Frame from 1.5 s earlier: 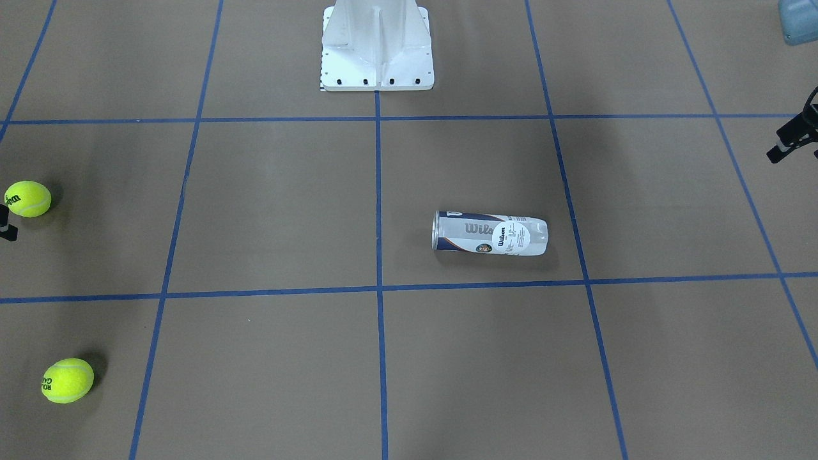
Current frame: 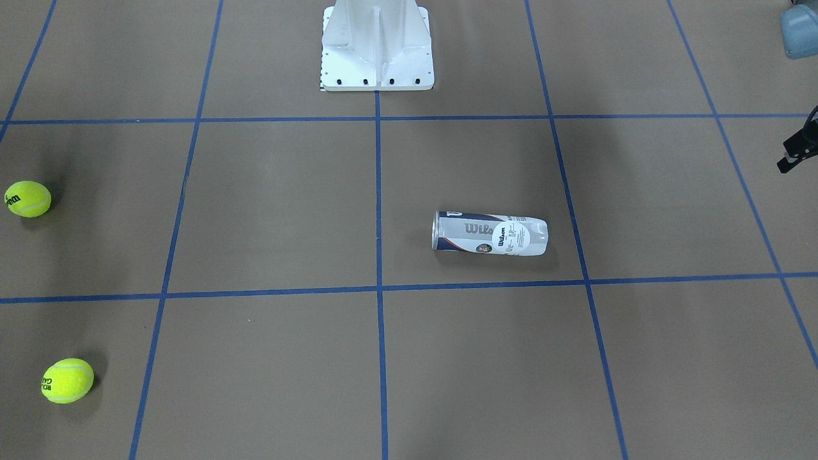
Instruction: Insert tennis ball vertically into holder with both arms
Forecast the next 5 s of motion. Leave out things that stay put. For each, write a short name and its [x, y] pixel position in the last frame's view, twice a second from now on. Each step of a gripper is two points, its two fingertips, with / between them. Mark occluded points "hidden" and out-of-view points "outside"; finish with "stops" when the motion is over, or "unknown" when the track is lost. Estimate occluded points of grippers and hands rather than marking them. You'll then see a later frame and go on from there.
robot's left gripper: outside/[781, 170] [802, 185]/[752, 176] [712, 204]/[663, 183] [595, 217]/[548, 186] [518, 233]/[478, 202] [494, 233]/[466, 197] [480, 233]/[464, 194] [453, 245]/[442, 205] [444, 242]/[436, 203] [438, 240]/[434, 202] [437, 245]/[435, 208]

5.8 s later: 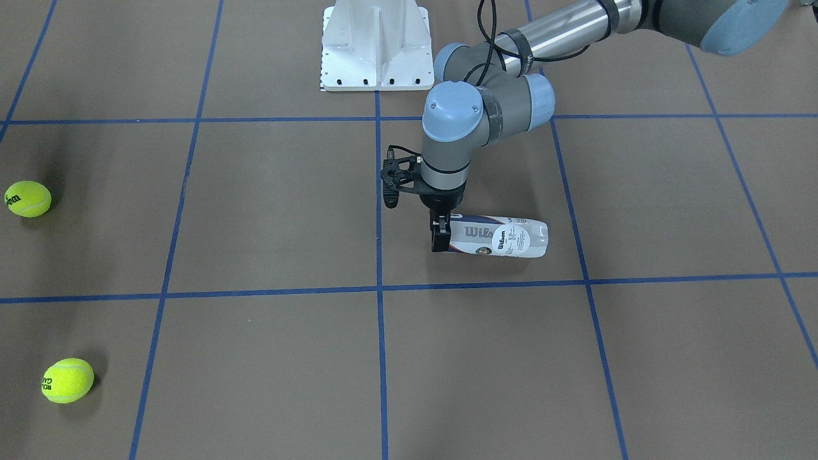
Wilson tennis ball can: [491, 235] [463, 240] [434, 245] [411, 240] [391, 226] [371, 211] [357, 201] stops
yellow tennis ball: [28, 199] [28, 199] [28, 199] [28, 199] [28, 199] [28, 199] [28, 199] [28, 199] [28, 199] [28, 199] [46, 210]
robot's left gripper: [437, 249]/[435, 214] [433, 251]/[431, 220] [409, 265]/[399, 233] [371, 244]/[351, 210] [358, 214]/[334, 182] [369, 202]/[341, 172] [364, 188]/[335, 158] stops
robot's right gripper: outside outside outside outside outside outside [10, 204]/outside [25, 191]/outside [35, 191]/outside [45, 191]/outside [55, 196]/[10, 203]

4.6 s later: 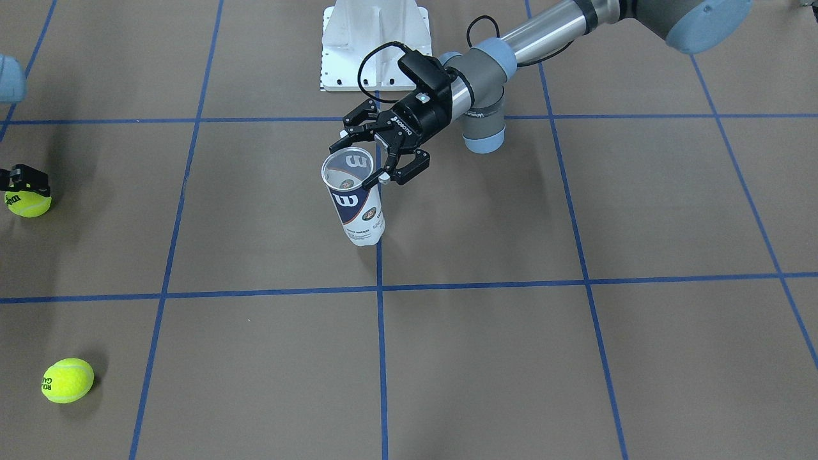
yellow tennis ball: [28, 199] [49, 212] [69, 224] [90, 237] [146, 227] [209, 211] [282, 188] [330, 173] [356, 162] [356, 154] [356, 150]
robot's right gripper: [47, 192]/outside [55, 196]/[10, 203] [58, 203]/[23, 209] [111, 235]/[75, 239] [172, 237]/[137, 236] [232, 216]/[198, 213] [312, 191]/[276, 188] [361, 178]/[325, 176] [383, 166]/[348, 164] [379, 157]/[344, 156] [377, 155]/[343, 154]

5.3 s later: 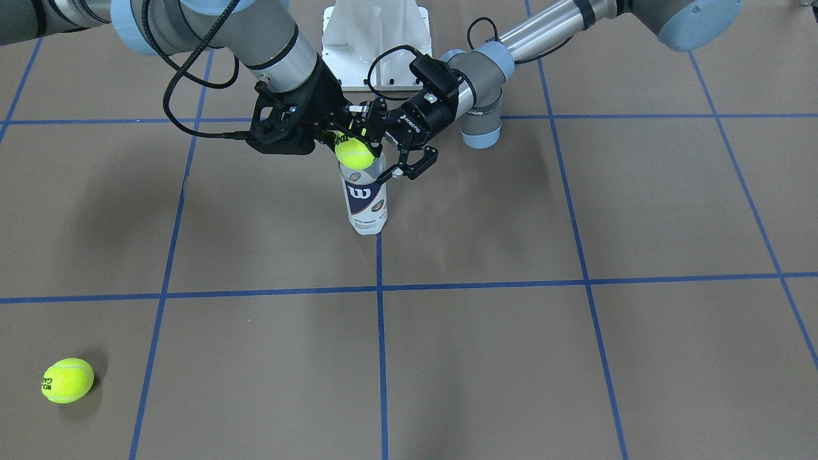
yellow tennis ball: [68, 381] [68, 381] [68, 381] [68, 381] [68, 381] [68, 381] [76, 369] [122, 307] [168, 244] [242, 202] [317, 161]
robot's right gripper: [378, 154]/[344, 153] [383, 153]/[336, 152] [370, 154]/[323, 153] [235, 229]/[187, 223] [103, 342]/[47, 334] [78, 397]/[25, 384] [93, 395]/[44, 382] [90, 390]/[54, 380] [189, 263]/[153, 250] [320, 171]/[286, 161] [368, 150]/[334, 142]

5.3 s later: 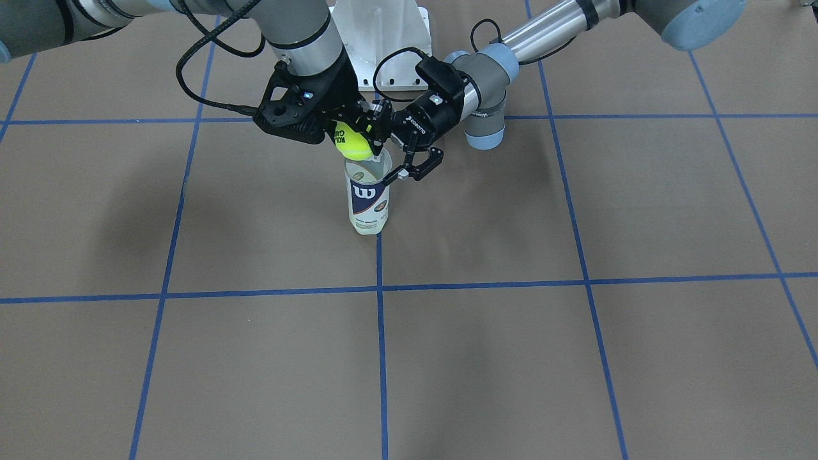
yellow tennis ball: [357, 139] [363, 152] [367, 163] [366, 173] [366, 183] stops
robot's left gripper: [383, 181]/[352, 150] [383, 181]/[353, 150] [383, 181]/[353, 150] [383, 181]/[353, 150] [390, 181]/[354, 147] [446, 163]/[406, 128] [551, 187]/[501, 152] [623, 247]/[569, 222] [707, 307]/[652, 297] [776, 326]/[717, 321] outside/[772, 273]
robot's right gripper: [377, 152]/[342, 144] [384, 162]/[349, 154] [388, 163]/[343, 152] [386, 161]/[338, 150] [363, 169]/[315, 156] [309, 186]/[261, 173] [234, 210]/[182, 199] [197, 223]/[143, 213] [165, 238]/[108, 229] [91, 277]/[29, 273] [31, 278]/outside

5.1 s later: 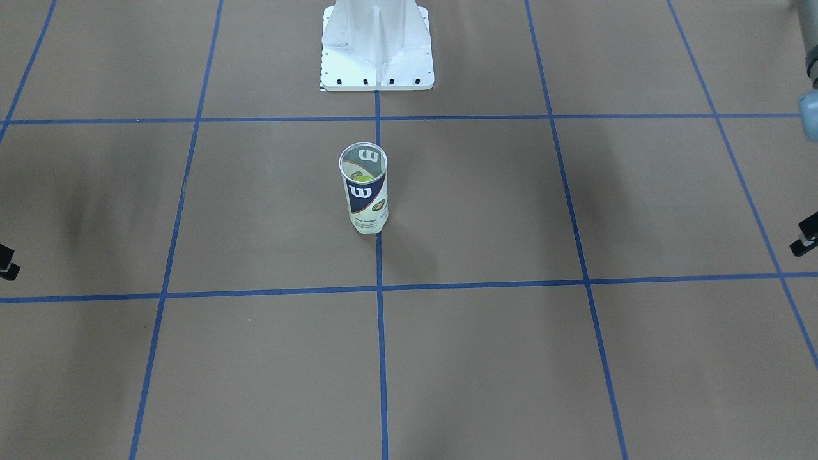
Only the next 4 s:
robot's left gripper: outside/[793, 255] outside outside outside outside outside outside stops
robot's right gripper: [17, 275]/outside outside outside outside outside outside outside outside outside

